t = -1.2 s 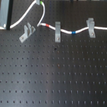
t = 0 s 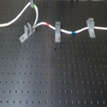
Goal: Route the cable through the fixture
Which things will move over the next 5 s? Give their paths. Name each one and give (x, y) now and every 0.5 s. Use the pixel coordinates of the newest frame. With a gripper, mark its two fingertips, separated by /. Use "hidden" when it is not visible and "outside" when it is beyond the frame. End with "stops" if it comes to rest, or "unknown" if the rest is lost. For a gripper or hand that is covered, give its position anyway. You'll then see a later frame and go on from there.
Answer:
white cable with colored bands: (46, 24) (48, 23) stops
robot gripper: (32, 7)/(33, 7) (26, 14)/(28, 13) (28, 18)/(30, 18) (28, 22)/(31, 21) (28, 25)/(31, 25) (25, 24)/(28, 24) (25, 23)/(27, 24) (25, 23)/(27, 23) (26, 22)/(28, 23) (27, 21)/(29, 22) (27, 22)/(29, 23)

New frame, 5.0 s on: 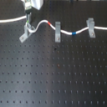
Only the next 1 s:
white cable with colored bands: (49, 24) (49, 26) (48, 28)
robot gripper: (27, 22)/(29, 23) (24, 21)/(26, 22) (21, 21)/(23, 22)

